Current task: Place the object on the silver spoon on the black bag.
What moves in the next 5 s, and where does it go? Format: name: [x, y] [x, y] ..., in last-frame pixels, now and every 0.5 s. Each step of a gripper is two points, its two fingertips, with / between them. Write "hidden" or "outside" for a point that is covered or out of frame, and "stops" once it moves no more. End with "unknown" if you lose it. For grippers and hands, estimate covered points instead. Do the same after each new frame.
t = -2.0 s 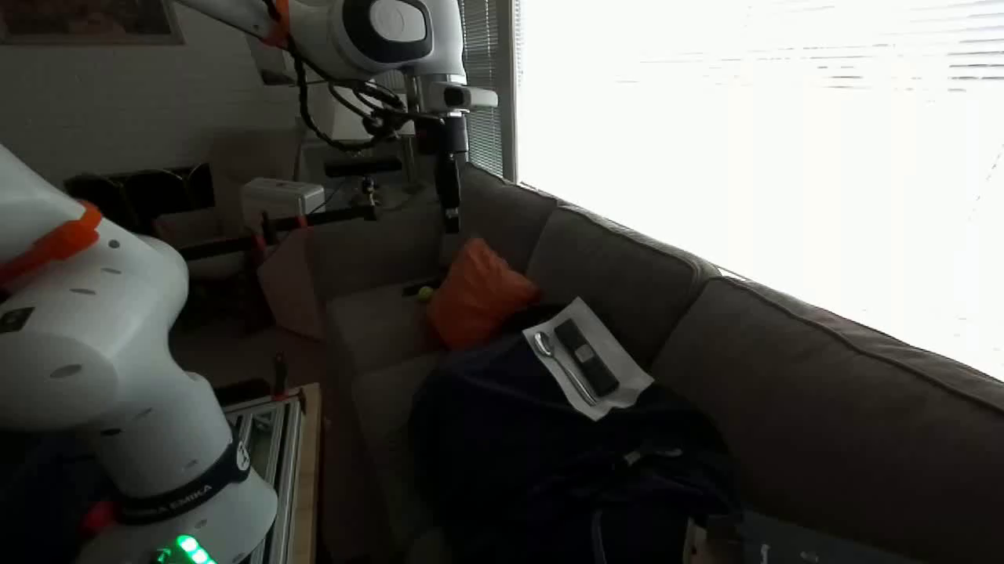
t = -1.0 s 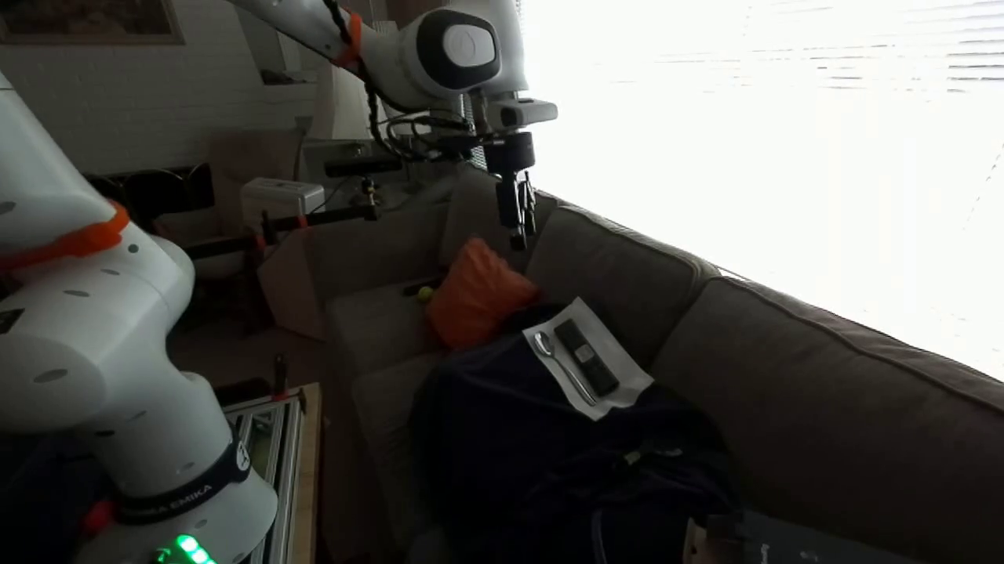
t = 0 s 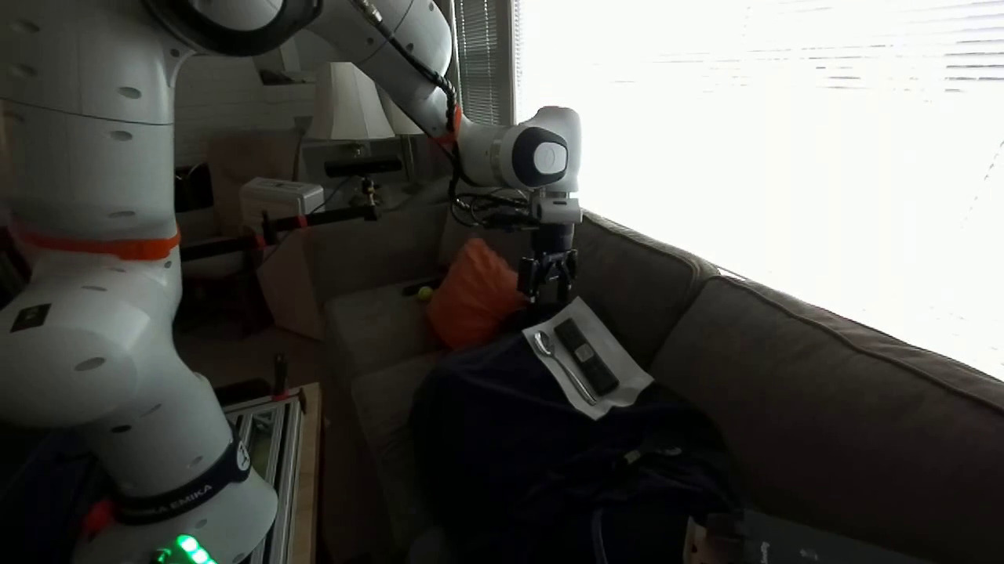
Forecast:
gripper: [536, 314]/[563, 304] [537, 318]/[564, 306] [543, 325]/[571, 311] [560, 344]/[587, 325] [562, 347]/[589, 327] [552, 350]/[577, 330] [550, 352]/[571, 335] [552, 360]/[565, 349] stops

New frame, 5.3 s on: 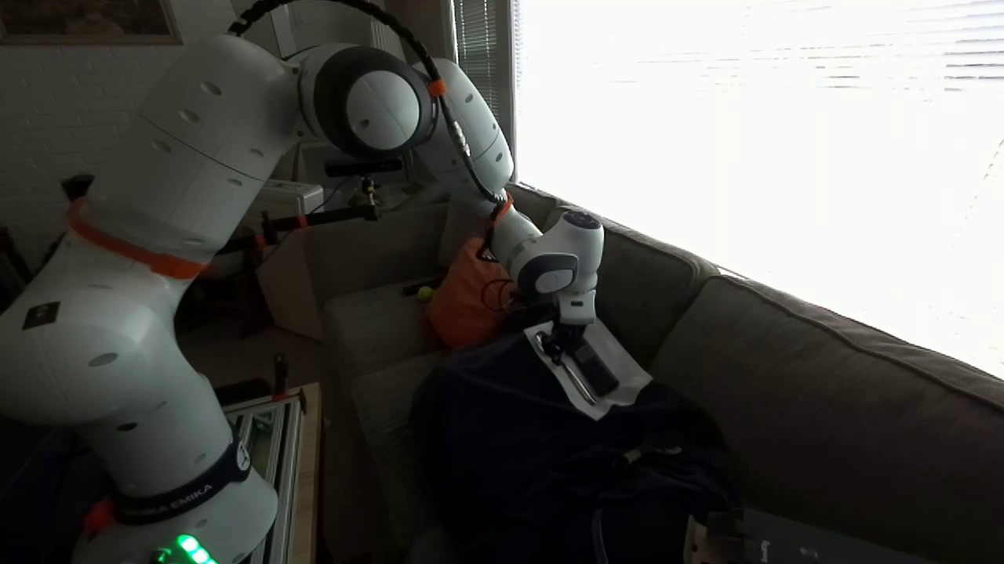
silver spoon: [563, 367] [563, 367] [564, 367] [568, 367] [573, 366] [585, 364] [622, 376] [639, 408] [653, 435] [658, 441] [662, 438]
gripper: [558, 364]/[569, 354] [555, 365]/[567, 354] [558, 365]/[565, 359] [561, 365]/[564, 363] [567, 365]/[569, 364] [575, 359]/[578, 357] [618, 371]/[622, 369] [641, 406]/[646, 404] [651, 434]/[656, 433] [654, 440]/[660, 440] [659, 436]/[665, 437]

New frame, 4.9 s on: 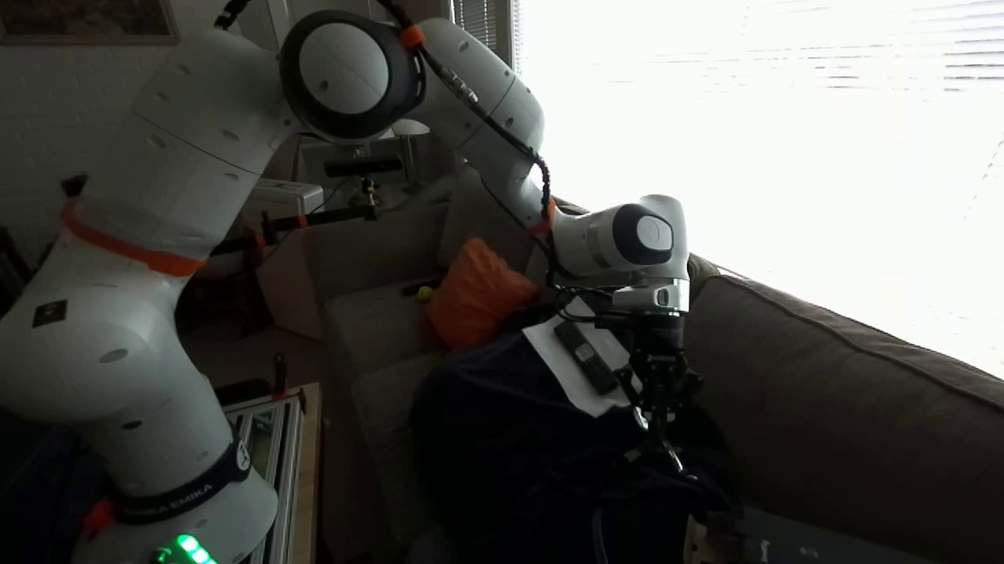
silver spoon: [660, 440] [666, 431] [670, 422] [674, 415] [679, 412] [683, 405] [685, 399] [695, 426] [687, 451] [679, 474] [675, 484]
gripper: [657, 439]/[663, 439] [661, 430]/[667, 431] [661, 423]/[666, 424] [662, 416]/[668, 418] [671, 416]/[676, 417] [676, 408]/[682, 409] [683, 388]/[689, 388] [694, 423]/[699, 424] [689, 453]/[695, 455] [692, 461]/[697, 464] [683, 470]/[688, 473]

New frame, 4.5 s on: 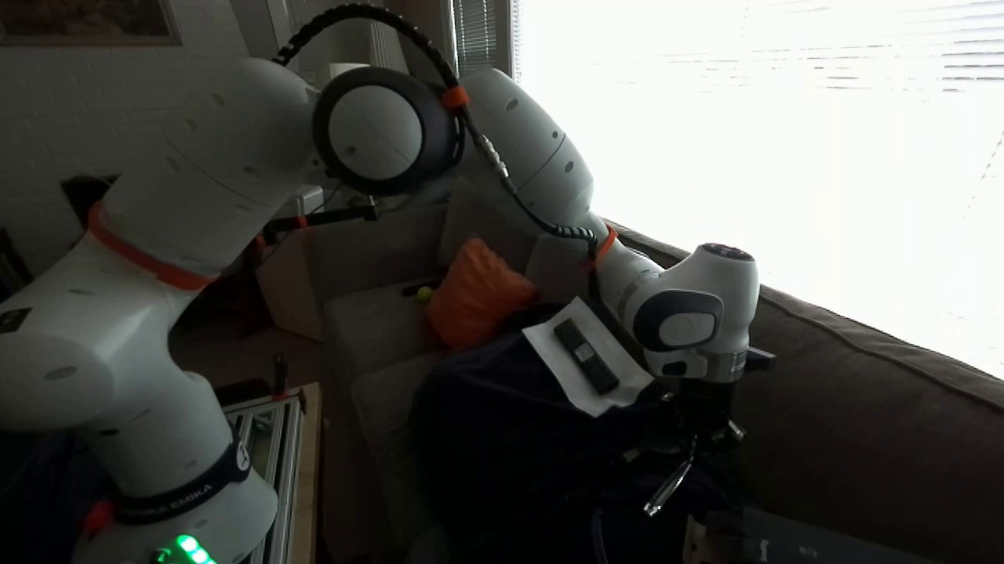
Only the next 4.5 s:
silver spoon: [679, 473] [676, 483] [672, 494] [676, 502] [689, 500] stops
gripper: [692, 460]/[697, 463] [683, 469]/[688, 472] [683, 480]/[688, 484] [688, 489]/[693, 492] [698, 483]/[704, 486] [698, 489]/[703, 492] [696, 455]/[728, 464] [645, 383]/[700, 394] [598, 352]/[653, 360] [548, 321]/[599, 320]

